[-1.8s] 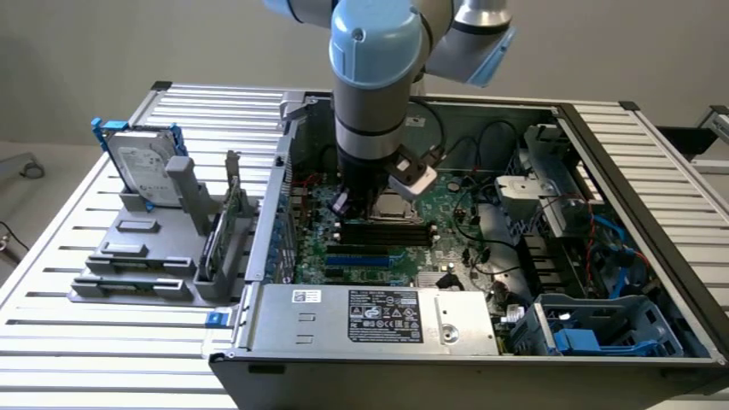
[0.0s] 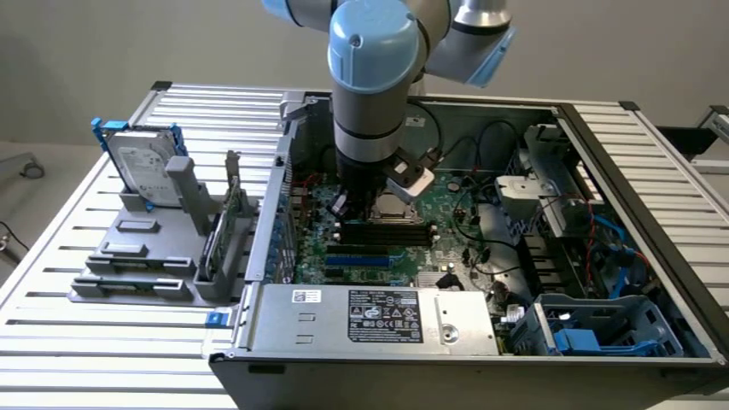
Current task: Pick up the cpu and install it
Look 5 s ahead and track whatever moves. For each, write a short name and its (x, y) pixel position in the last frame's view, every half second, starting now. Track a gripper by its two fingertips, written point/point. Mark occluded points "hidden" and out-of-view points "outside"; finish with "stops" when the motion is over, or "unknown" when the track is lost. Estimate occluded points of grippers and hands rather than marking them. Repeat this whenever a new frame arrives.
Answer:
gripper: (364, 217)/(364, 217) (364, 217)/(364, 216) (364, 216)/(364, 216) (364, 215)/(364, 214) (363, 214)/(364, 214) (364, 213)/(364, 212) (366, 205)/(366, 205) (368, 200)/(369, 200) (372, 199)/(372, 198) (372, 201)/(373, 201) (373, 205)/(373, 204)

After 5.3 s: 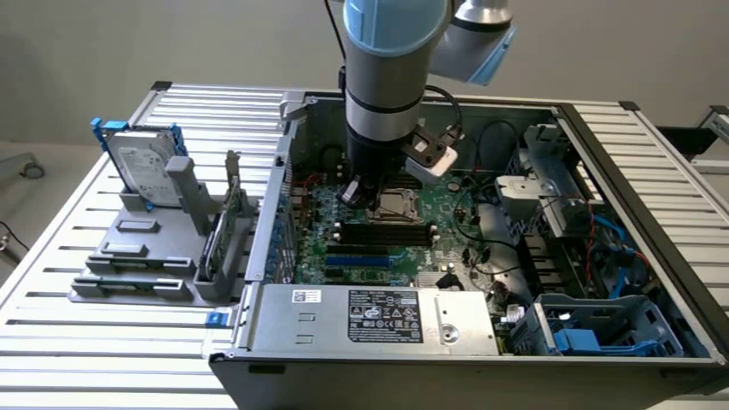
gripper: (373, 207)/(373, 206) (369, 208)/(369, 208) (366, 210)/(366, 210) (366, 213)/(366, 213) stops

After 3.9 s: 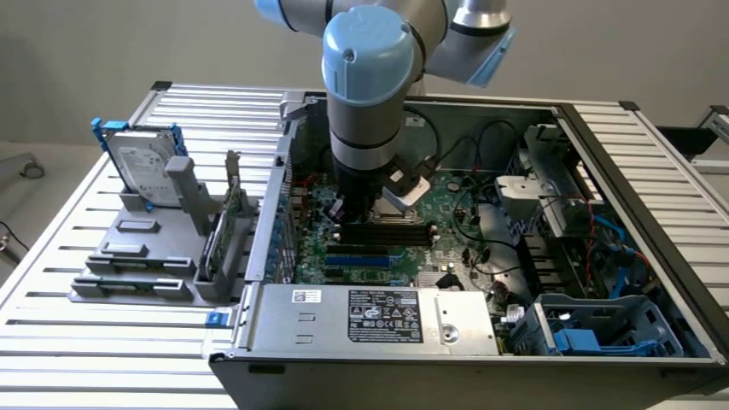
gripper: (363, 219)/(363, 218) (363, 217)/(363, 217) (363, 217)/(363, 217) (363, 216)/(363, 216) (363, 216)/(363, 216) (363, 209)/(363, 209) (362, 201)/(362, 201) (360, 196)/(361, 196) (359, 192)/(359, 192) (358, 188)/(358, 187) (356, 187)/(356, 186)

